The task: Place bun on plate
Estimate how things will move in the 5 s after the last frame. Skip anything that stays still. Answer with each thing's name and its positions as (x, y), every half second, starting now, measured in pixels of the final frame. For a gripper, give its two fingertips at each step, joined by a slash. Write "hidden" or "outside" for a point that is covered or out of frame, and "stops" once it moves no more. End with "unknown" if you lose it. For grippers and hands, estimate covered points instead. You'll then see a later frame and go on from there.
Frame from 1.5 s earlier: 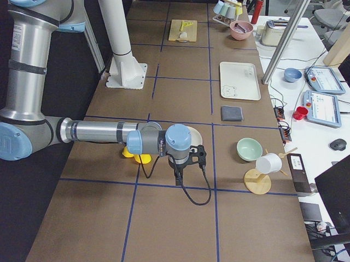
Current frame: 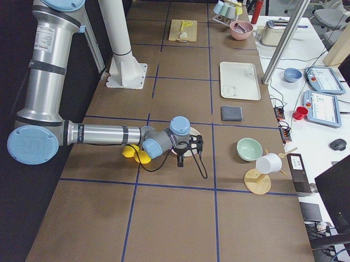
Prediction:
round cream plate: (187, 141) (187, 141) (187, 141) (188, 137) (189, 129) (193, 99) (193, 83) (191, 75) stops
left gripper: (180, 166)/(180, 162) (180, 165)/(180, 161) (181, 163)/(181, 159) (184, 157)/(183, 154) (189, 148)/(188, 145) (198, 114)/(197, 111) (197, 95)/(196, 92) (193, 84)/(192, 81) (198, 88)/(198, 85) (203, 92)/(203, 89) (207, 106)/(208, 103)

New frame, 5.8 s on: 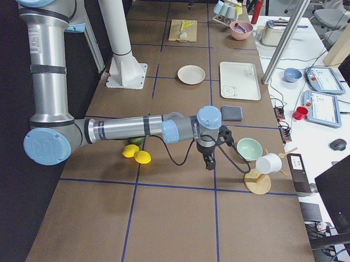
small white bun: (183, 35) (183, 35) (183, 35) (183, 35) (183, 35) (183, 35) (183, 35) (183, 35) (186, 37) (192, 41) (194, 56)
left gripper: (211, 170)/(209, 166) (200, 180)/(199, 176) (189, 190)/(188, 186) (186, 192)/(185, 188) stops
right gripper: outside outside outside outside (190, 32)/(190, 29) (187, 35)/(187, 32) (184, 37)/(185, 34) (183, 37)/(183, 34) (186, 39)/(186, 36) (192, 43)/(192, 40) (194, 58)/(194, 55)

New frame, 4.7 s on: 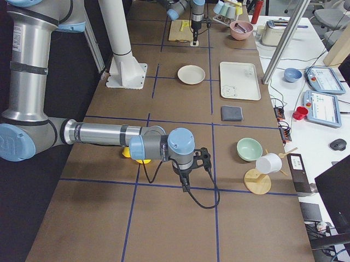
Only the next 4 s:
small white bun: (194, 43) (194, 67) (192, 72) stops
right gripper: (195, 45)/(195, 42) (194, 69)/(194, 66) (192, 74)/(193, 71) (191, 77)/(192, 74) outside outside outside outside outside

